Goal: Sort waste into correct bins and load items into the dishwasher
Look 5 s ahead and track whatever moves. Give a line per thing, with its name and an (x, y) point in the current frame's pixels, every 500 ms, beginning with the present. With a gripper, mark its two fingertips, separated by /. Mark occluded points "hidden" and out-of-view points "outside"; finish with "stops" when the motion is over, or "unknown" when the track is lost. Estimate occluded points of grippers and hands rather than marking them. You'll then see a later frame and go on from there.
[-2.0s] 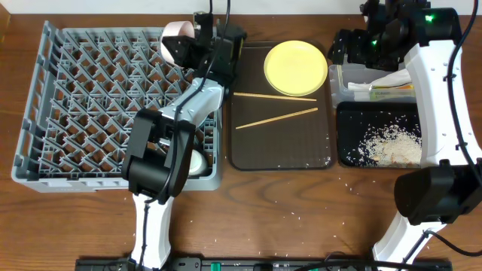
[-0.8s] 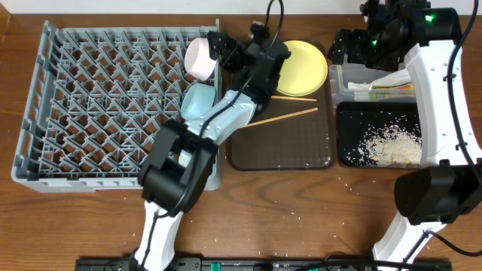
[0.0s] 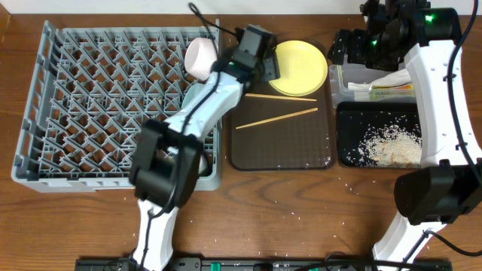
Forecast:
yellow plate: (296, 68) (296, 68) (296, 68) (295, 68) (294, 70) (292, 71) (292, 71) (290, 70) (291, 65) (288, 73) (288, 73)
robot's left gripper: (251, 67)/(274, 62) (254, 66)/(276, 61) (257, 73)/(273, 70) (263, 70)/(265, 69) (261, 49)/(262, 49) (252, 60)/(270, 58) (249, 67)/(272, 64) (245, 62)/(266, 58) (260, 61)/(261, 60) (255, 56)/(256, 56) (246, 56)/(257, 55)

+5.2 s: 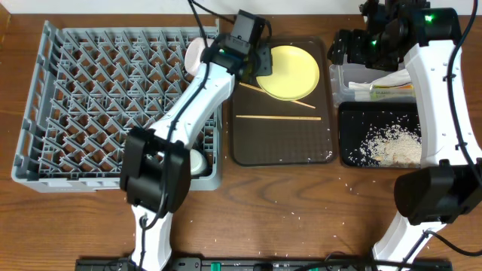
yellow plate: (288, 73) (288, 73) (288, 73) (289, 73) (290, 72) (298, 73) (300, 61) (290, 31) (208, 33) (156, 48) (138, 57)
robot's left gripper: (254, 64)/(268, 62) (238, 68)/(251, 62) (249, 79)/(261, 73) (252, 81)/(263, 74) (262, 85)/(274, 79) (270, 82)/(271, 82) (271, 77)/(272, 77) (249, 36)/(250, 35) (165, 45)/(166, 45) (112, 57)/(113, 56) (97, 63)/(99, 63)

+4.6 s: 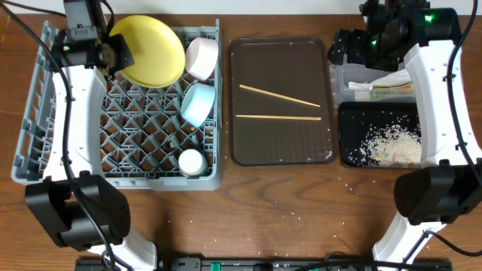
yellow plate: (147, 51) (136, 58) (148, 65) (149, 66) (152, 66) (158, 69) stops
robot's left gripper: (109, 61)/(110, 60) (97, 64)/(98, 64) (109, 67)/(111, 66) (105, 68)/(107, 67) (107, 67)/(108, 67) (119, 61)/(143, 62) (138, 68)/(169, 62) (236, 94)/(256, 88) (251, 118)/(266, 110) (253, 120)/(268, 113) (268, 111)/(282, 106)

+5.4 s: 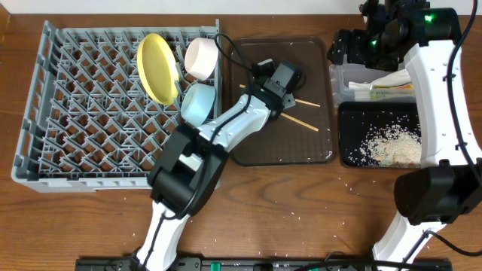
wooden chopstick: (279, 113) (277, 118) (278, 118) (262, 124) (239, 112) (175, 113) (167, 141) hidden (167, 141) stops
robot's left gripper: (269, 98)/(282, 92) (260, 110)/(272, 106) (259, 116)/(269, 109) (262, 119)/(263, 119) (255, 97)/(257, 97) (172, 87)/(174, 88) (156, 92)/(180, 93) (232, 70)/(254, 64) (261, 87)/(273, 78) (258, 91)/(269, 83) (254, 95)/(264, 88)

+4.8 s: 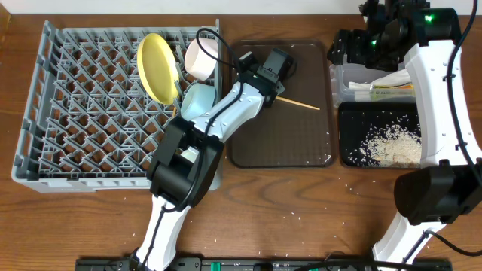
wooden chopstick: (279, 98) (279, 98) (279, 99) (266, 115) (259, 132) (257, 139) (258, 138) (258, 138) (258, 138) (251, 130) (212, 90)
robot's left gripper: (256, 91)/(266, 84) (253, 96)/(263, 88) (251, 92)/(258, 87) (250, 96)/(251, 95) (251, 106)/(253, 105) (219, 82)/(220, 82) (244, 126)/(261, 128) (248, 140)/(263, 139) (256, 141)/(262, 141) (256, 143)/(258, 143) (209, 92)/(211, 92)

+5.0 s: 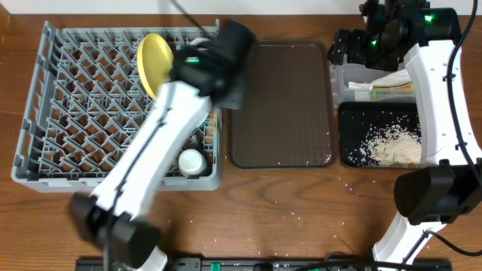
wooden chopstick: (212, 90) (158, 105) (174, 119) stops
robot's left gripper: (209, 92)/(211, 92) (153, 103)/(157, 103) (141, 114)/(165, 115) (95, 131)/(140, 120) (73, 138)/(122, 121) (81, 143)/(123, 127) (107, 157)/(144, 147) (120, 163)/(154, 155) stops

